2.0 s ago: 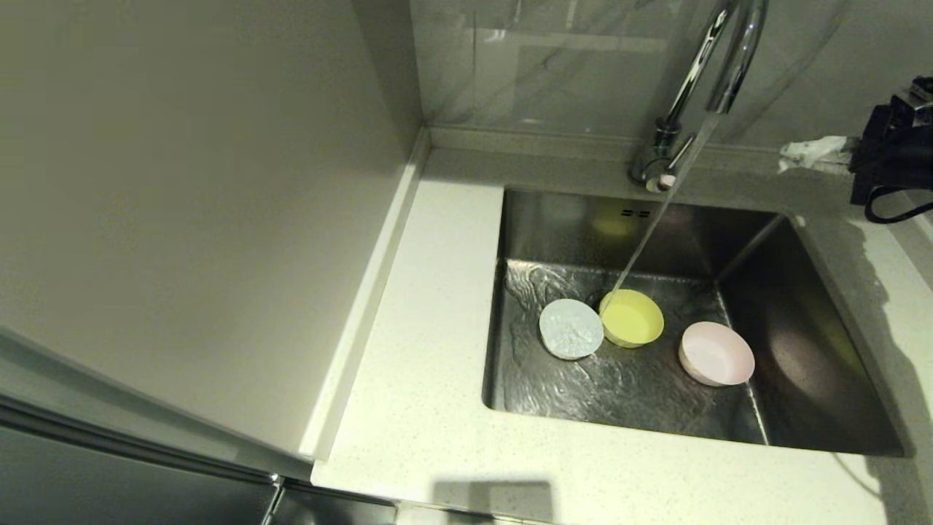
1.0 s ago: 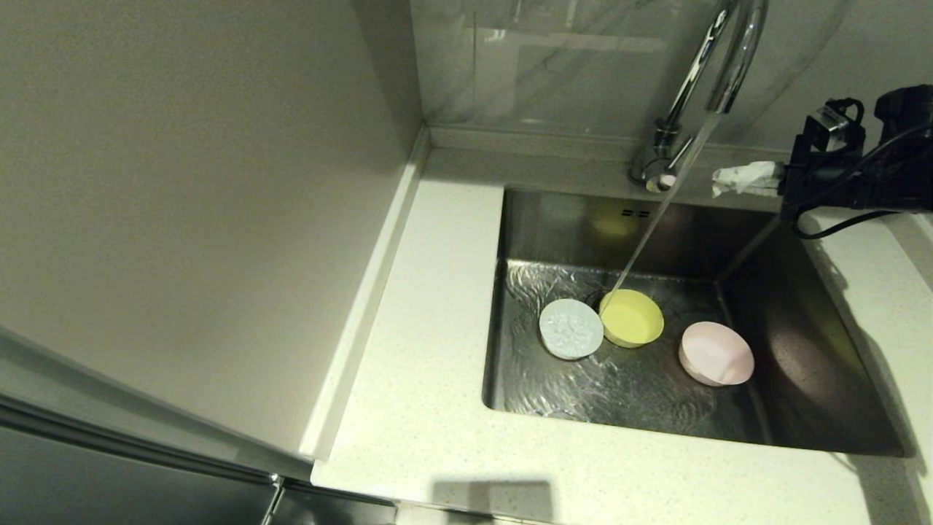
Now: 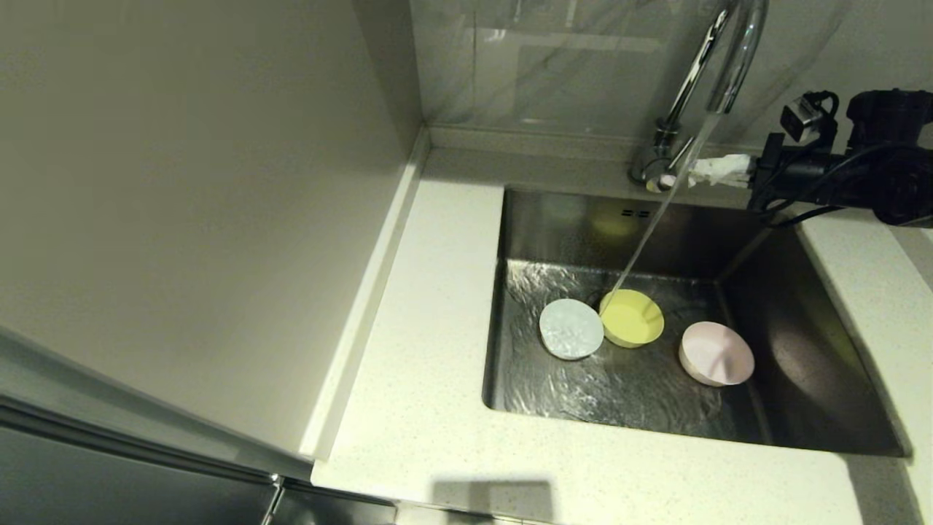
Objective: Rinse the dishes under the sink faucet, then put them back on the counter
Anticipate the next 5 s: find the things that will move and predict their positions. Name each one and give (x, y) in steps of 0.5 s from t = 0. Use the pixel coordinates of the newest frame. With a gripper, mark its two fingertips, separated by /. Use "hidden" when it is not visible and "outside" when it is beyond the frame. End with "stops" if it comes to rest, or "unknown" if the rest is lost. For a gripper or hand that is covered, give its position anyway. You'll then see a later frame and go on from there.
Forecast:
robot's right gripper: (698, 150)/(698, 151) (691, 142)/(691, 143) (687, 135)/(687, 136) (690, 118)/(690, 118) (686, 121)/(686, 121) (681, 122)/(682, 122) (724, 122)/(724, 123) (719, 207)/(719, 208) (707, 292)/(708, 291) (702, 305)/(705, 298) (701, 315)/(712, 294)

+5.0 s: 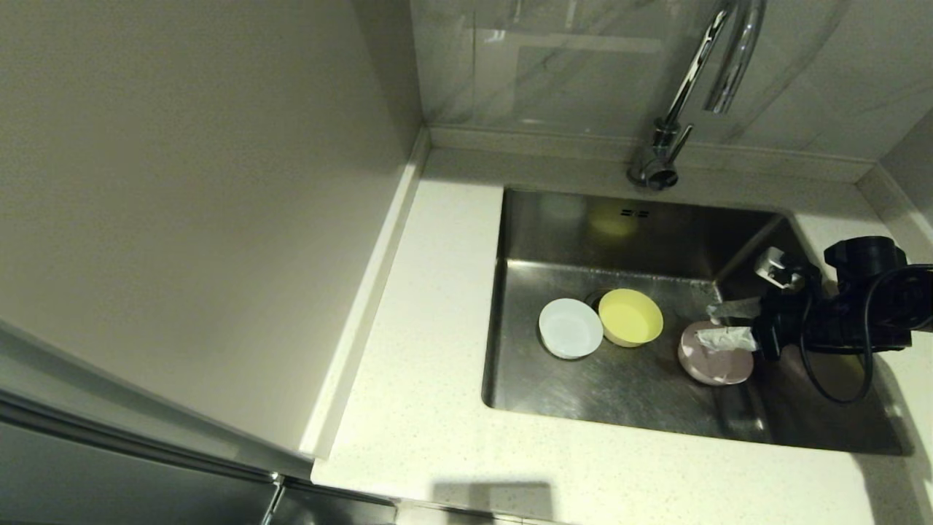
yellow bowl: (631, 318) (631, 318) (631, 318) (631, 318) (631, 318) (631, 318) (631, 318) (631, 318) (621, 303) (633, 301) (659, 303)
robot's right gripper: (701, 315)/(712, 294) (643, 283)/(682, 280) (632, 257)/(680, 257) (660, 280)/(706, 265) (650, 292)/(693, 276) (638, 295)/(679, 280) (633, 296)/(673, 281) (639, 288)/(663, 279) (651, 284)/(653, 283) (666, 276)/(667, 275) (694, 273)/(695, 273)

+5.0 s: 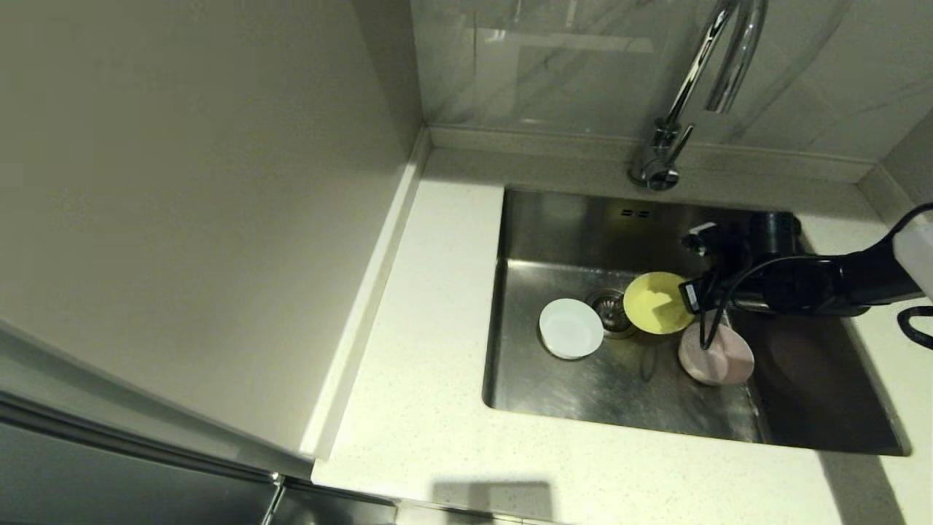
yellow bowl: (659, 303) (721, 244) (783, 185) (839, 133) (874, 110) (908, 87) (929, 80) (916, 118) (891, 171) (864, 206) (882, 193)
robot's right gripper: (694, 273)/(695, 273) (744, 254)/(745, 254) (807, 200)/(809, 199) (890, 107)/(892, 107) (916, 95)/(919, 94) outside outside outside outside (916, 183)/(917, 184) outside

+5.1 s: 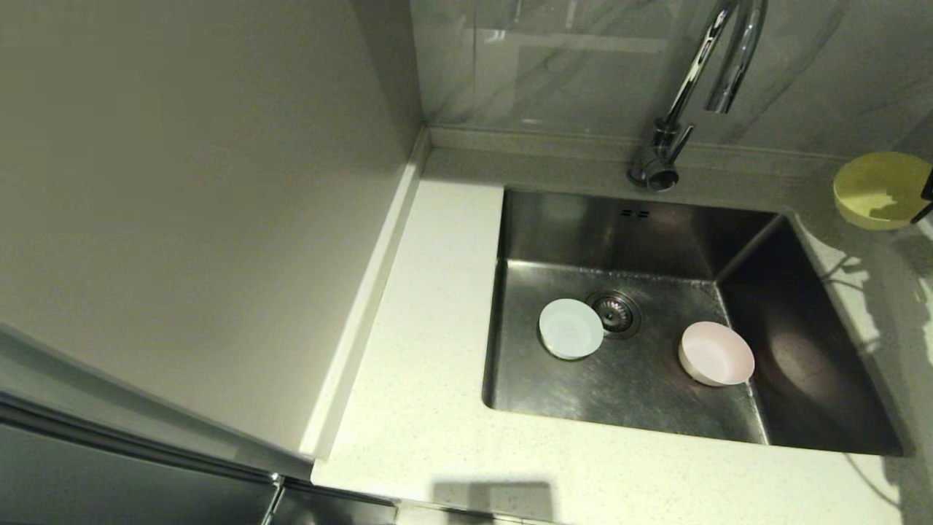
yellow bowl: (885, 191) (879, 209) (878, 217) (878, 223) stops
robot's right gripper: outside (932, 194)/outside (930, 202)/outside (914, 185)/outside (871, 139)/(930, 146) (798, 221)/(862, 222) (766, 252)/(802, 251) (743, 281)/(744, 281) (728, 313)/(729, 313) (694, 331)/(722, 326) (679, 325)/(721, 318)

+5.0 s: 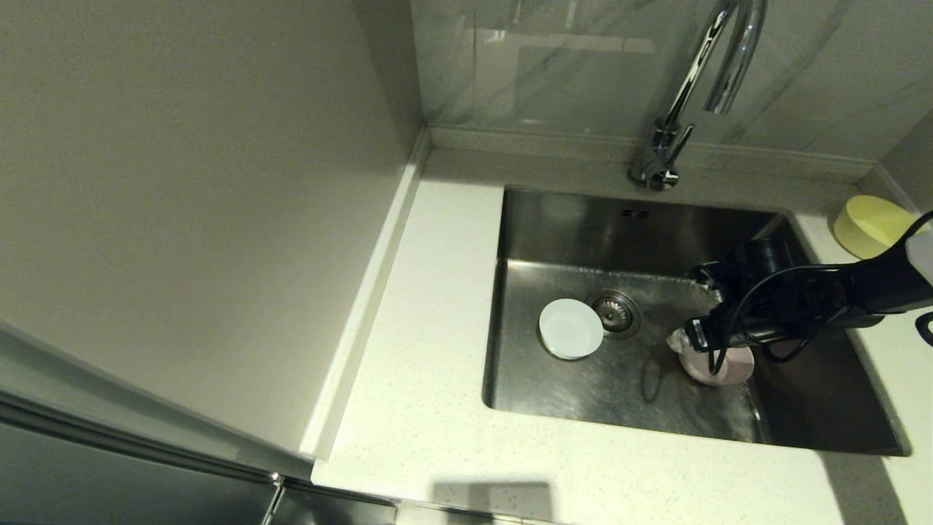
pink bowl: (716, 354) (716, 354) (716, 354) (716, 354) (725, 343) (715, 326) (678, 310) (667, 246) (693, 156) (733, 103) (775, 47)
robot's right gripper: (679, 325)/(721, 318) (674, 331)/(719, 323) (672, 333)/(718, 325) (682, 330)/(707, 326) (699, 328)/(700, 328) (700, 312)/(702, 312) (680, 278)/(680, 278) (677, 205)/(677, 207) (731, 20)/(730, 22) outside outside

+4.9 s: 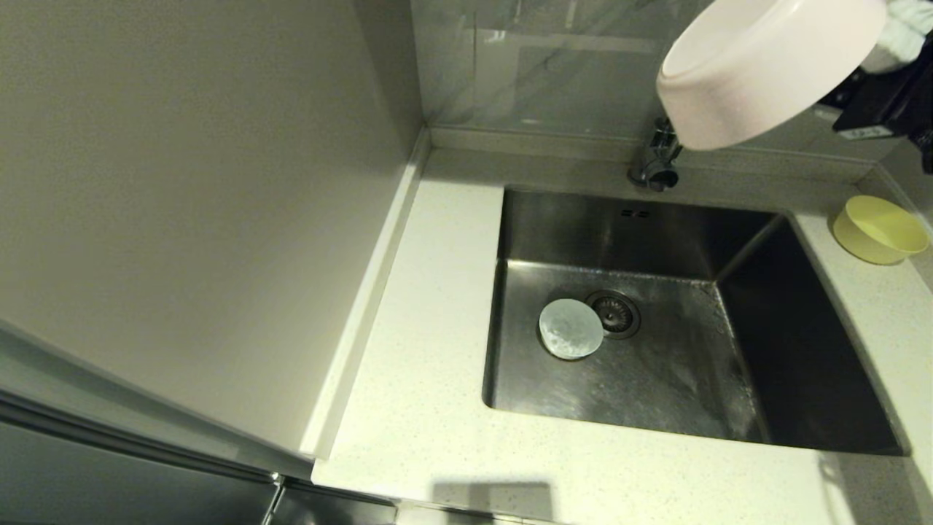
pink bowl: (771, 54) (796, 3) (701, 233) (801, 15) (776, 151) (882, 70) (843, 81) (887, 73) (897, 96) (851, 205) (867, 275)
robot's right gripper: outside outside (724, 134)/(722, 137) outside (798, 49)/(795, 53) outside outside (820, 77)/(822, 80) outside (700, 280)/(701, 283) (850, 286)/(852, 286)

